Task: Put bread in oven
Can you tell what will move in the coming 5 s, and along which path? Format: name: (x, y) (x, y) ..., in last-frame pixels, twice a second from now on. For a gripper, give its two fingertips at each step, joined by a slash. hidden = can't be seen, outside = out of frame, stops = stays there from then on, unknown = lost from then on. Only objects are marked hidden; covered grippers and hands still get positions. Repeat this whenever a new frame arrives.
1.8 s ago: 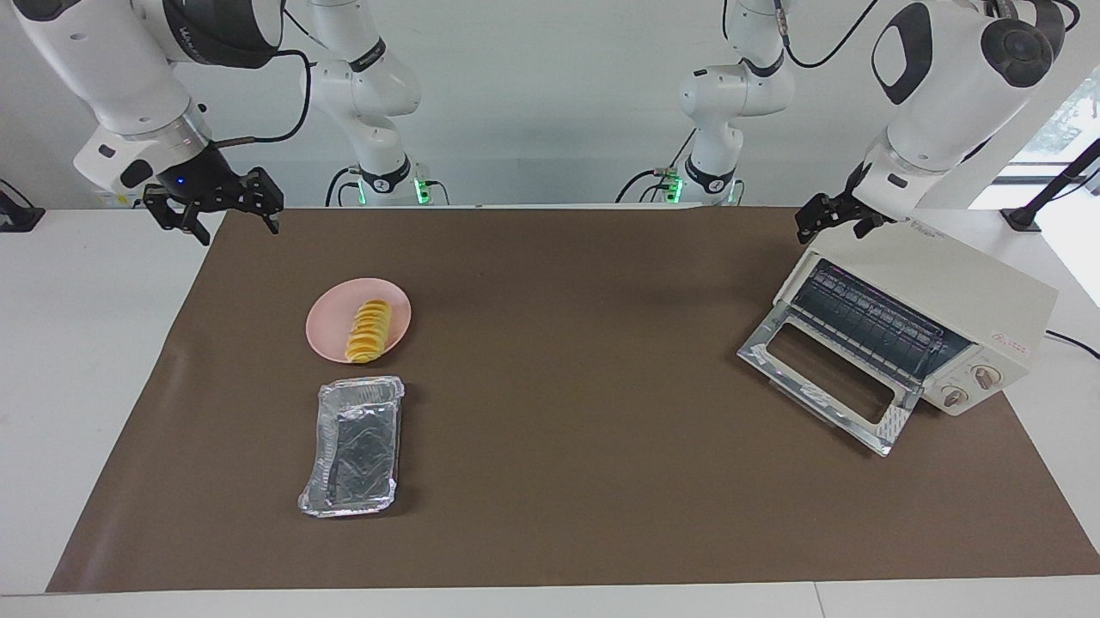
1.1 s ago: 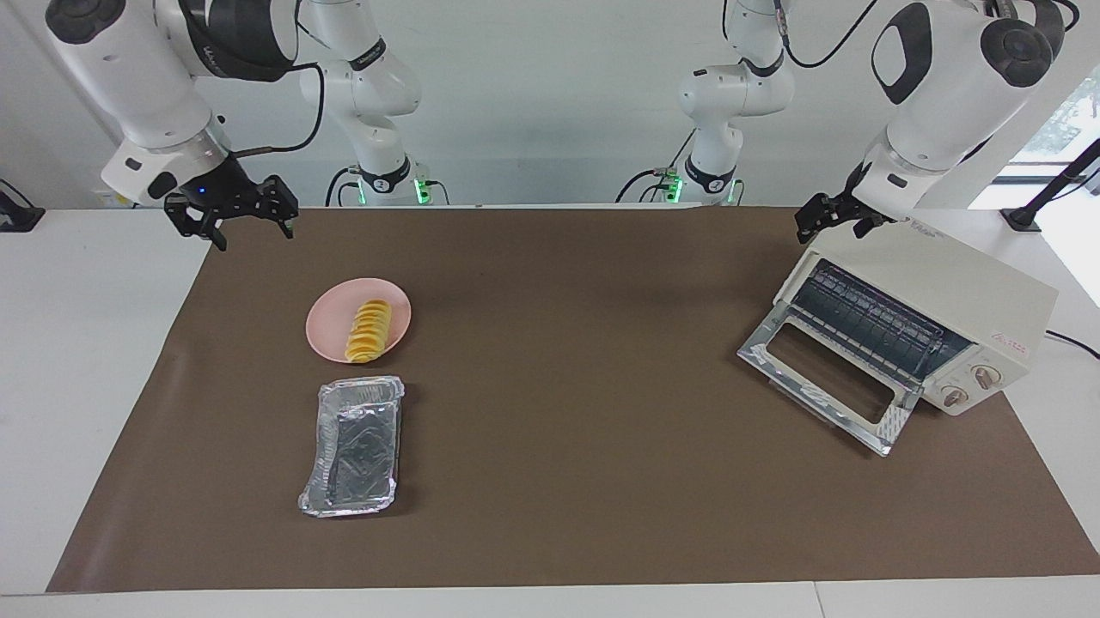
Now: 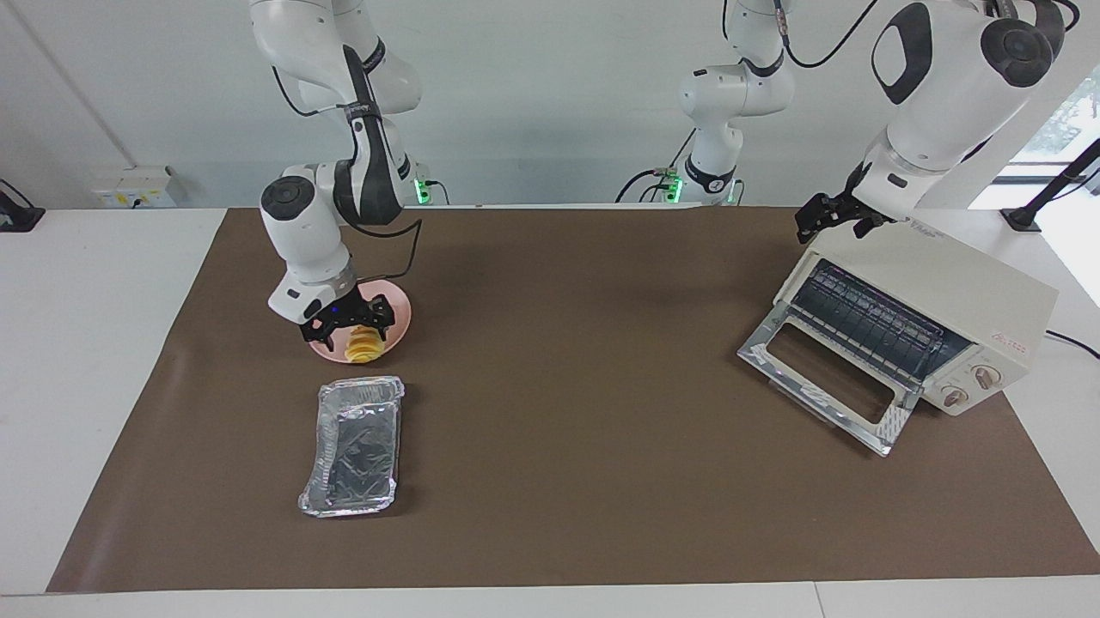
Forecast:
yellow ridged bread: (368, 331) (373, 333) (367, 328) (324, 336) (308, 391) (321, 420) (346, 452) (349, 457) stops
robot's right gripper: (336, 355)/(384, 346) (346, 356)/(380, 352) (365, 352)/(372, 351) (294, 352)/(303, 351) (290, 416)/(299, 416) (317, 453)/(325, 452) (328, 473)/(336, 473) (332, 476)/(360, 474) (300, 464)/(355, 462) (284, 465)/(337, 465) (300, 466)/(328, 465)

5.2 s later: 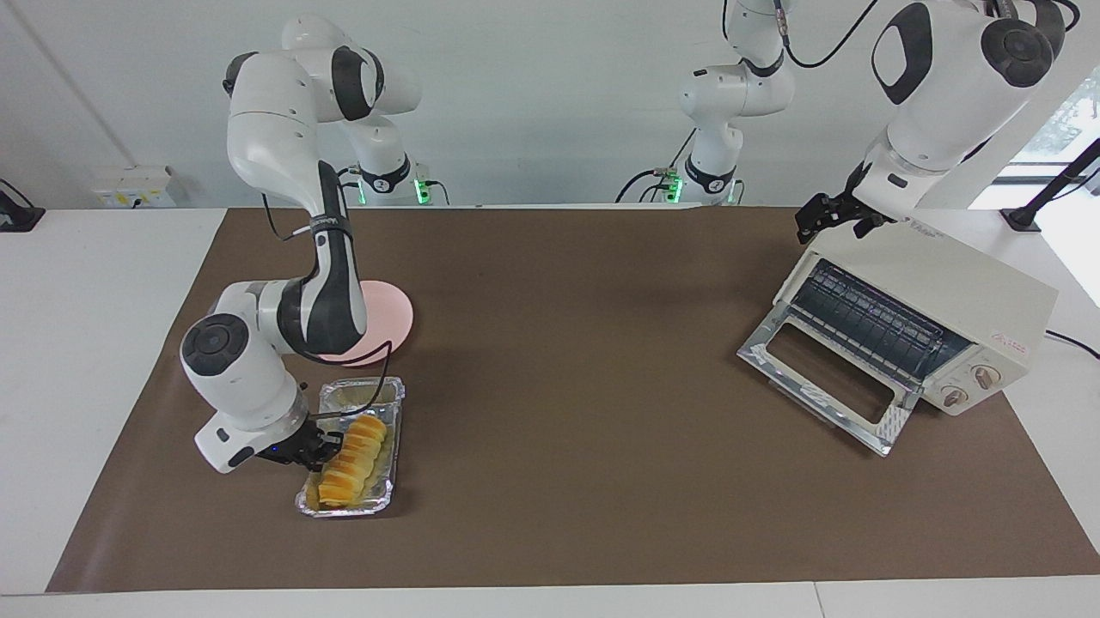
yellow ridged bread: (352, 462) (352, 451) (372, 404) (496, 368) (576, 368) (595, 375) (594, 379) stops
aluminium foil tray: (354, 446) (356, 437) (377, 389) (504, 355) (586, 355) (605, 364) (603, 368) stops
robot's left gripper: (805, 240)/(857, 234) (805, 240)/(857, 234) (805, 240)/(857, 234) (805, 240)/(857, 234) (805, 240)/(857, 234) (805, 240)/(857, 234) (805, 240)/(857, 234) (805, 240)/(857, 234) (805, 240)/(857, 234) (805, 240)/(857, 234) (780, 238)/(834, 235)
robot's right gripper: (312, 466)/(318, 466) (315, 455)/(315, 455) (329, 406)/(330, 406) (464, 369)/(464, 369) (552, 364)/(553, 364) (571, 378)/(571, 378) (557, 384)/(573, 382) (531, 356)/(582, 351) (414, 339)/(469, 337) (284, 336)/(343, 322) (228, 271)/(289, 257)

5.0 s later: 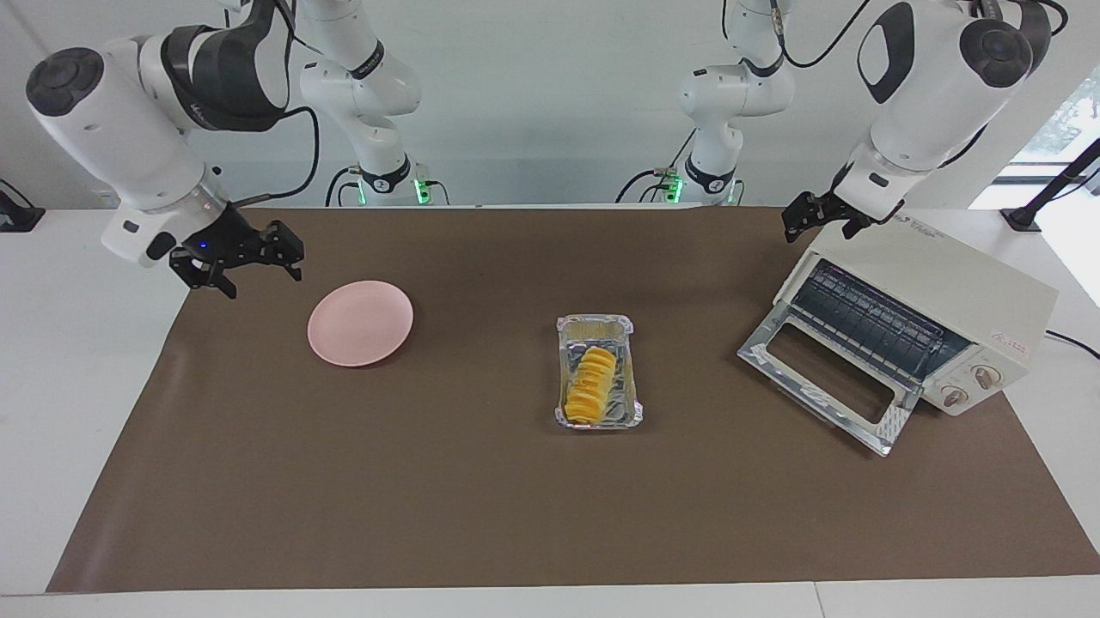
yellow ridged bread: (591, 385) (591, 385) (591, 385) (591, 385) (590, 385) (621, 383) (744, 373) (846, 363) (862, 352) (871, 339) (873, 331)
aluminium foil tray: (596, 373) (596, 373) (596, 373) (596, 373) (597, 372) (631, 369) (749, 361) (847, 351) (865, 340) (875, 329) (874, 322)
robot's left gripper: (774, 239)/(828, 236) (649, 283)/(702, 281) (539, 351)/(588, 348) (538, 364)/(571, 361) (551, 373)/(562, 371) (568, 371)/(568, 371) (711, 364)/(712, 364) (813, 373)/(813, 372) (842, 358)/(842, 358) (846, 342)/(847, 341) (840, 336)/(843, 333)
robot's right gripper: (226, 264)/(287, 250) (209, 230)/(274, 218) (203, 228)/(268, 217) stops

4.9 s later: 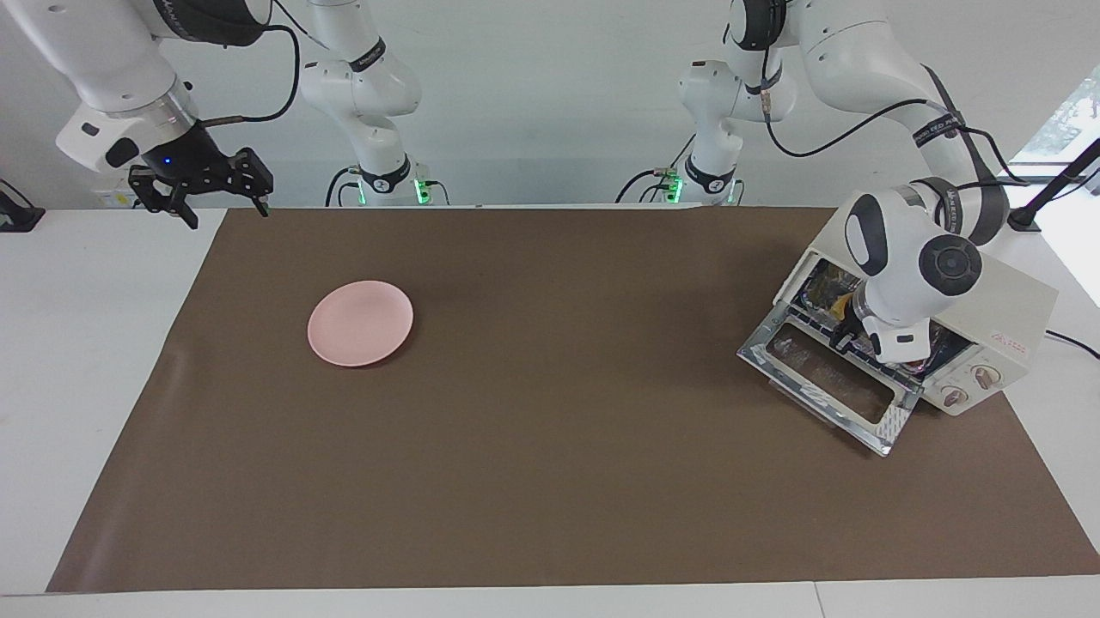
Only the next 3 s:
robot's left gripper: (840, 336)/(842, 333) (847, 349)/(871, 326) (844, 302)/(891, 280) (817, 227)/(870, 220) (812, 230)/(867, 228) (802, 227)/(859, 228) unknown

